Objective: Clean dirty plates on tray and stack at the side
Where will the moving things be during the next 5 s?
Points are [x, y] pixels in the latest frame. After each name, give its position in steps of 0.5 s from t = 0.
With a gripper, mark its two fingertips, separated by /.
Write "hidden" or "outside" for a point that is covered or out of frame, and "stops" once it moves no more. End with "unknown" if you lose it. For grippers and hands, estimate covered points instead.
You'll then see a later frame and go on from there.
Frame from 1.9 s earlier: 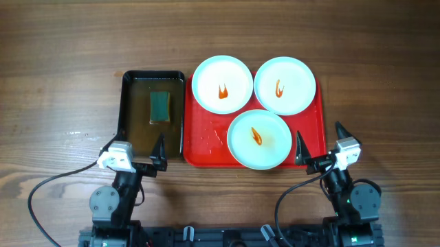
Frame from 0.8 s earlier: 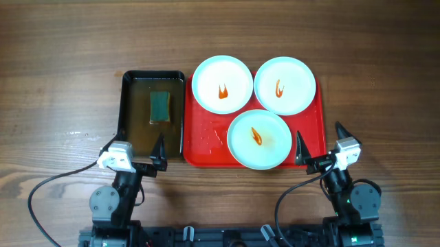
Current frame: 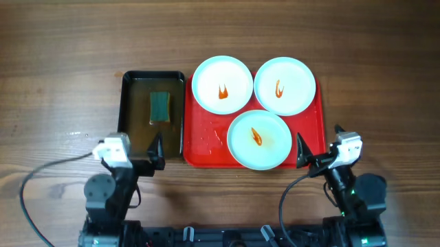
green and yellow sponge: [160, 107] [160, 107] [162, 108] [163, 108] [164, 109] [164, 112] [173, 116] [211, 121] [247, 129] [244, 131] [228, 125]
light blue plate with oval stain: [259, 139] [259, 139] [259, 139] [259, 139] [259, 139] [259, 139] [256, 139] [243, 137] stops
robot's left gripper: [125, 131]/[159, 132] [124, 115]/[159, 110] [129, 86]/[162, 82] [155, 104]/[176, 102] [165, 108]/[166, 108] [167, 116]/[167, 116] [171, 117]/[171, 117] [224, 119]/[224, 119] [250, 132]/[250, 132] [252, 135]/[252, 135] [235, 128]/[235, 128]
robot's right gripper: [299, 134]/[334, 126] [301, 99]/[338, 97] [289, 110]/[321, 111] [287, 111]/[319, 113] [287, 112]/[319, 114] [289, 126]/[303, 128] [284, 139]/[288, 140] [272, 141]/[272, 141] stops

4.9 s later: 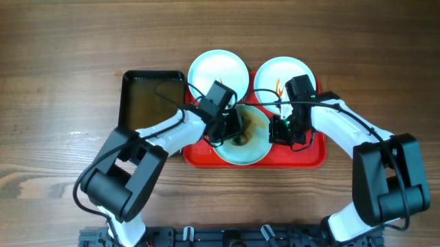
green and yellow sponge: [238, 129] [187, 110] [166, 121] [166, 119] [165, 116] [167, 117] stops
light blue plate with oval stain: [241, 134] [241, 134] [241, 134] [242, 134] [242, 134] [242, 134] [256, 127] [273, 111] [272, 100] [300, 98] [355, 107]
robot's left gripper: [241, 132]/[241, 132] [192, 106]/[192, 106] [157, 121]/[178, 118] [163, 109]/[171, 108] [164, 114]/[168, 114] [167, 118]/[168, 118] [150, 126]/[181, 122] stops
robot's right gripper: [271, 141]/[271, 141] [271, 142]/[271, 142] [271, 142]/[271, 142] [271, 143]/[272, 143] [271, 143]/[272, 143] [270, 140]/[272, 141] [282, 128]/[282, 128] [315, 107]/[315, 107] [290, 78]/[290, 78] [347, 94]/[347, 94] [383, 116]/[389, 123]

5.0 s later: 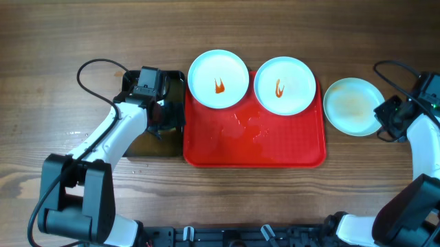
green and yellow sponge: [168, 118] [168, 118] [168, 118] [168, 118] [167, 118] [168, 111] [169, 111] [170, 106] [171, 104] [171, 106] [171, 108]
light blue plate with two-pointed stain: [218, 79] [218, 79] [219, 79] [225, 104] [230, 123] stops
robot's left gripper: [151, 123]/[182, 119] [152, 120]/[182, 115] [152, 120]/[182, 115] [152, 120]/[182, 115] [153, 116]/[183, 111] [169, 105]/[172, 104] [170, 111]/[174, 110] [170, 102]/[170, 102] [167, 78]/[167, 78] [157, 51]/[157, 51] [172, 105]/[172, 105]
robot's right gripper: [383, 116]/[389, 123] [268, 89]/[283, 87] [237, 101]/[247, 104] [247, 119]/[247, 119] [259, 128]/[259, 128] stops

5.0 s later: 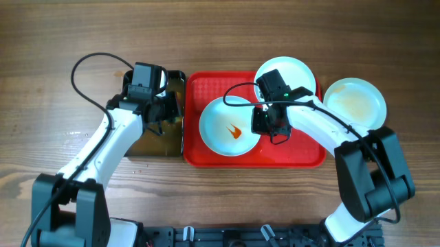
green and yellow sponge: [171, 108] [211, 118] [238, 124] [202, 111] [173, 109] [169, 120] [170, 118] [171, 114] [173, 110] [167, 85] [160, 65]
robot's left gripper: [172, 105]/[172, 105] [233, 115]/[233, 115] [248, 130]/[248, 130] [215, 107]/[215, 107] [172, 114]/[174, 114] [165, 111]/[180, 110] [166, 127]/[180, 126] [166, 118]/[183, 117] [175, 115]/[175, 115] [173, 100]/[173, 100] [154, 49]/[155, 49]

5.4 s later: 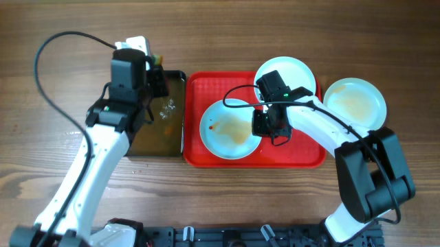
green and yellow sponge: [157, 72] [199, 109] [220, 126] [206, 113] [175, 111] [166, 119] [166, 121] [166, 120] [168, 118] stops
light blue plate with two-pointed stain: [230, 129] [230, 129] [230, 129] [230, 130] [233, 125] [244, 111] [253, 94] [268, 88] [325, 102] [354, 106] [354, 105]
light blue plate with hooked stain: [285, 86] [285, 86] [285, 86] [285, 86] [285, 86] [285, 86] [285, 86] [285, 86] [285, 86] [285, 86] [274, 94]
robot's left gripper: [155, 68]/[155, 68] [200, 107]/[201, 107] [222, 124]/[222, 124] [202, 105]/[202, 105] [168, 105]/[168, 105] [167, 119]/[168, 119] [171, 119]/[171, 119] [163, 115]/[181, 115] [164, 120]/[180, 120] [164, 126]/[182, 125] [166, 126]/[183, 125]
robot's right gripper: [261, 132]/[261, 132] [261, 132]/[261, 132] [261, 133]/[261, 133] [261, 133]/[261, 134] [260, 129]/[260, 129] [278, 105]/[278, 105] [272, 74]/[273, 74] [286, 83]/[286, 82] [361, 104]/[361, 105] [354, 101]/[365, 109] [298, 108]/[306, 113]

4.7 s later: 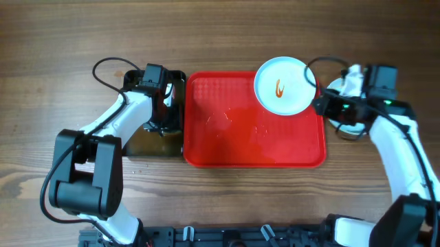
green and yellow sponge: [168, 118] [170, 118] [171, 117] [169, 97] [167, 76] [166, 78] [165, 79] [179, 89] [239, 117] [231, 115] [181, 105]
light blue plate with hooked stain: [285, 86] [267, 100] [248, 114] [245, 117] [245, 117] [244, 118] [243, 118] [241, 119] stops
robot's left gripper: [166, 126]/[182, 125] [166, 126]/[183, 125] [169, 116]/[182, 115] [176, 104]/[176, 104] [164, 67]/[164, 67] [159, 59]/[159, 59] [159, 63]/[159, 63] [175, 82]/[176, 82] [254, 116]/[254, 116] [236, 117]/[236, 117] [186, 93]/[187, 93]
robot's right gripper: [313, 103]/[325, 108] [297, 115]/[298, 115] [273, 125]/[273, 125] [273, 125]/[273, 125] [273, 125]/[273, 125] [257, 117]/[282, 124] [268, 124]/[274, 126] [268, 126]/[268, 126] stops

